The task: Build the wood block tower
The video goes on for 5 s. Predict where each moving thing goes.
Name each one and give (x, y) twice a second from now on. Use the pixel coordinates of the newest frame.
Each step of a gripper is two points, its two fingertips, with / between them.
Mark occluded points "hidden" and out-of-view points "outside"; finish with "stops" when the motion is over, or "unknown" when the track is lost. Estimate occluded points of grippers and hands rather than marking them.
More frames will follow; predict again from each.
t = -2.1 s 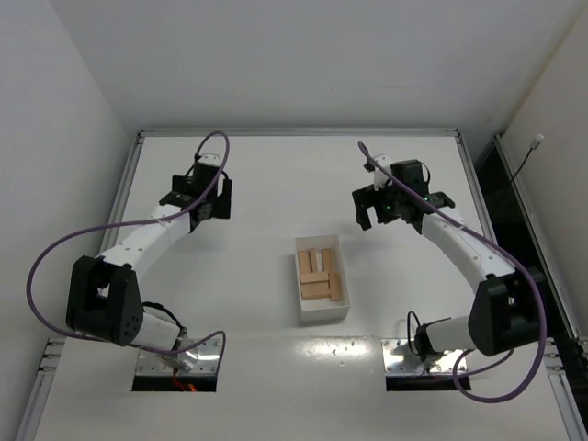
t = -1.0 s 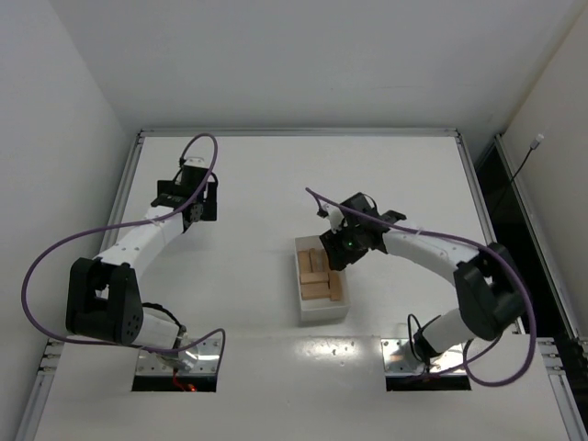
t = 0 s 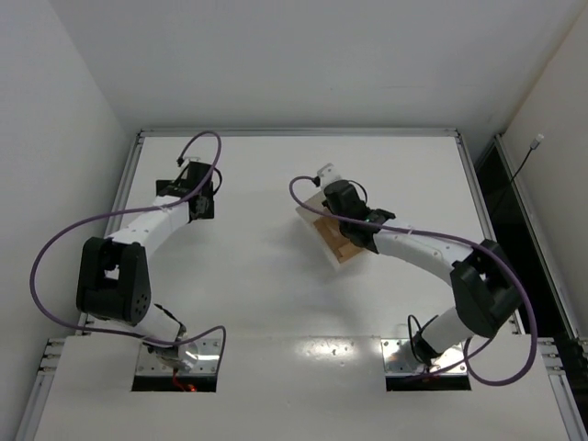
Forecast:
white perforated bin: (334, 230) (335, 195) (318, 194) (305, 196) (301, 190) (300, 180) (326, 167) (365, 153) (413, 175) (428, 174) (428, 175)
wood block: (324, 231) hidden hidden hidden hidden hidden hidden (280, 198) stops
wood block: (334, 229) hidden hidden hidden hidden (275, 230) (277, 225) stops
wood block: (343, 244) hidden hidden hidden hidden hidden (281, 219) (291, 220) stops
wood block: (348, 255) hidden hidden hidden hidden hidden hidden (306, 226) stops
wood block: (331, 223) hidden hidden hidden hidden (260, 249) stops
wood block: (351, 249) (347, 215) (324, 207) hidden (308, 228) (317, 269) stops
robot's left gripper: (166, 214)/(198, 213) (154, 216)/(186, 213) (149, 218)/(181, 214) (149, 218)/(181, 214) (150, 218)/(182, 214) (151, 218)/(182, 214) (152, 218)/(184, 214) (159, 214)/(191, 212) (170, 209)/(201, 208) (172, 205)/(203, 205) (171, 202)/(202, 201)
robot's right gripper: (348, 204)/(348, 204) (336, 177)/(336, 177) (310, 178)/(310, 178) (287, 190)/(287, 190) (280, 181)/(280, 181) (280, 170)/(280, 170) (329, 148)/(329, 148) (377, 120)/(377, 120) (432, 166)/(432, 166) (438, 162)/(448, 161) (425, 171)/(447, 168)

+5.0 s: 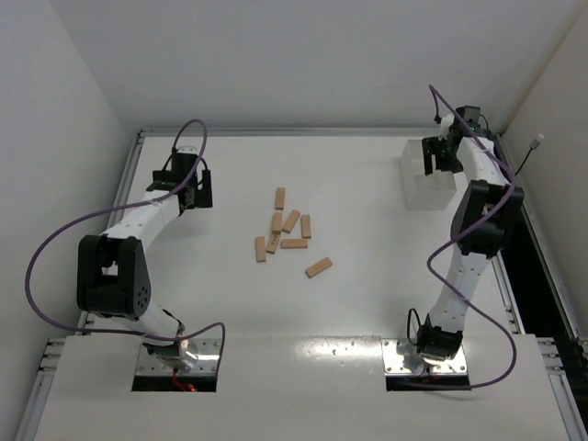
wood block: (277, 222) (277, 222) (277, 222) (277, 222) (277, 222) (277, 222) (277, 222) (281, 228) (297, 252) (299, 264) (298, 272)
wood block: (291, 220) (291, 220) (291, 220) (291, 220) (291, 220) (291, 220) (291, 220) (295, 223) (309, 231) (313, 232) (315, 232)
wood block: (306, 226) (306, 226) (306, 226) (306, 226) (306, 226) (306, 226) (306, 226) (308, 227) (318, 229) (322, 229) (323, 229)
wood block: (294, 243) (294, 243) (294, 243) (294, 243) (294, 243) (294, 243) (294, 243) (296, 245) (303, 250) (305, 254) (305, 258)
wood block with dark print: (273, 242) (273, 242) (273, 242) (273, 242) (273, 242) (273, 242) (273, 242) (273, 245) (274, 258) stops
robot's left gripper: (171, 202)/(202, 201) (170, 204)/(202, 202) (208, 205)/(233, 208) (249, 195)/(271, 199) (267, 198)/(289, 202) (276, 200)/(292, 203) (282, 203)/(286, 204) (277, 202)/(281, 205) (286, 237)/(289, 241) (299, 247)/(301, 251) (302, 231)/(305, 234)
robot's right gripper: (426, 172)/(447, 170) (385, 167)/(408, 159) (335, 200)/(354, 194) (350, 194)/(369, 190) (354, 196)/(372, 192) (353, 202)/(370, 198) (353, 201)/(369, 197) (354, 203)/(369, 200) (365, 198)/(381, 195) (379, 199)/(395, 197) (381, 198)/(397, 196)

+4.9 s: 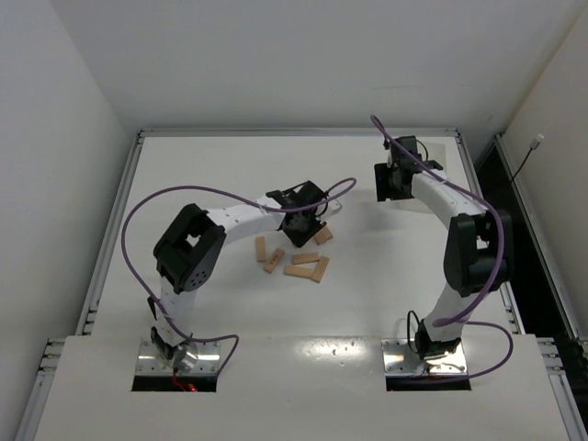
robot's left gripper: (300, 240)/(303, 244) (293, 206)/(298, 208) (286, 218)/(290, 219) (290, 215)/(294, 215) (281, 213)/(300, 214) (260, 170)/(291, 172) (204, 175)/(236, 172) (197, 175)/(228, 169) (201, 175)/(231, 170) stops
robot's right gripper: (381, 198)/(398, 196) (377, 198)/(393, 197) (371, 199)/(394, 198) (371, 201)/(395, 200) (369, 202)/(395, 200) (348, 224)/(373, 215) (328, 236)/(350, 223) (320, 228)/(341, 216) (323, 223)/(345, 211) (330, 224)/(347, 214) (322, 226)/(336, 218)

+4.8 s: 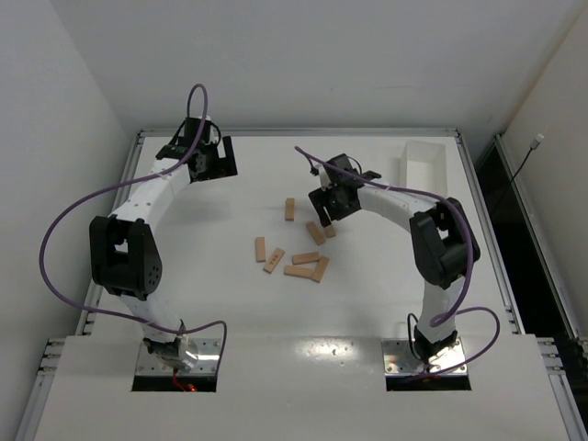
wood block: (328, 226) (328, 226) (331, 225) (328, 216) (318, 210) (304, 204) (295, 204) (292, 202) (290, 201) (289, 203) (289, 205)
robot's left gripper: (204, 177)/(233, 172) (204, 178)/(234, 172) (204, 178)/(233, 172) (198, 180)/(228, 173) (183, 188)/(212, 178) (179, 188)/(209, 178) (179, 188)/(209, 178) (180, 190)/(210, 181) stops
robot's right gripper: (322, 224)/(337, 216) (322, 229)/(336, 223) (327, 229)/(334, 226) (326, 225)/(330, 224) (308, 198)/(313, 198) (295, 207)/(300, 207) (291, 204)/(295, 204) (288, 207)/(292, 207) (286, 208)/(290, 208) (286, 210)/(290, 210) (284, 213)/(294, 213)

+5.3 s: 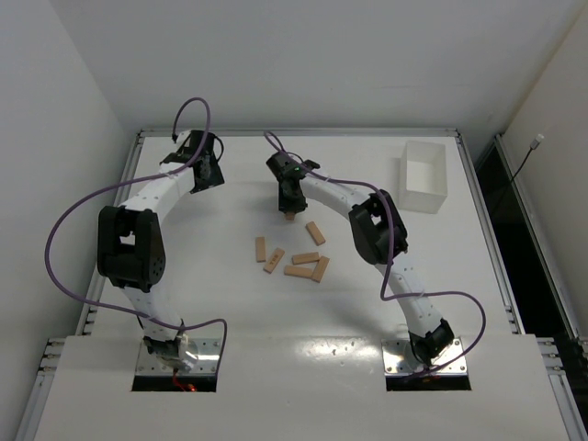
wood block: (289, 209) (301, 220) stops
wood block: (315, 232) (317, 234) (323, 240) (323, 241) (323, 241) (324, 241) (325, 242) (324, 237) (321, 226) (317, 215) (313, 212)
wood block: (289, 207) (301, 218) stops
robot's right gripper: (287, 212)/(291, 212) (298, 224)/(303, 224) (296, 228)/(310, 229) (295, 221)/(316, 219) (325, 236)/(336, 230) (318, 253)/(329, 247) (318, 247)/(329, 241) (322, 240)/(331, 237) (323, 241)/(329, 238) (323, 235)/(327, 234) (308, 211)/(312, 211)

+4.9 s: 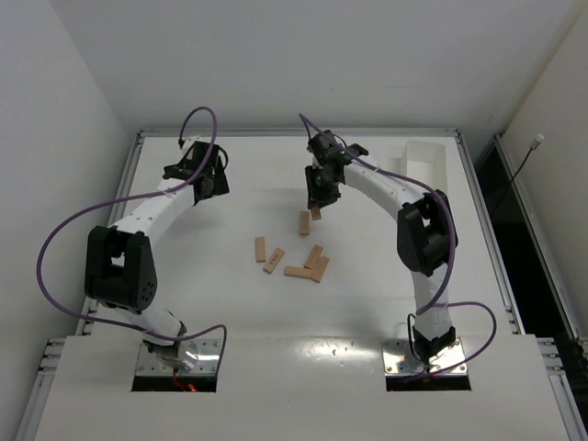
wood block: (314, 209) (307, 220) stops
wood block: (260, 249) (260, 249) (260, 249) (260, 249) (260, 249) (260, 249) (260, 249) (262, 244) (269, 223) (288, 213) (299, 210)
robot's left gripper: (186, 196)/(216, 189) (186, 196)/(216, 189) (186, 196)/(217, 189) (187, 197)/(217, 190) (199, 215)/(229, 212) (240, 238)/(266, 240) (250, 249)/(268, 251) (258, 251)/(268, 252) (267, 229)/(272, 229) (289, 211)/(293, 211) (300, 210)/(305, 210)
robot's right gripper: (310, 208)/(314, 207) (304, 221)/(308, 220) (302, 219)/(306, 218) (293, 222)/(313, 220) (297, 215)/(323, 206) (349, 196)/(378, 190) (360, 195)/(389, 192) (359, 198)/(387, 195) (357, 199)/(386, 196) (353, 202)/(381, 199) (353, 202)/(381, 199)

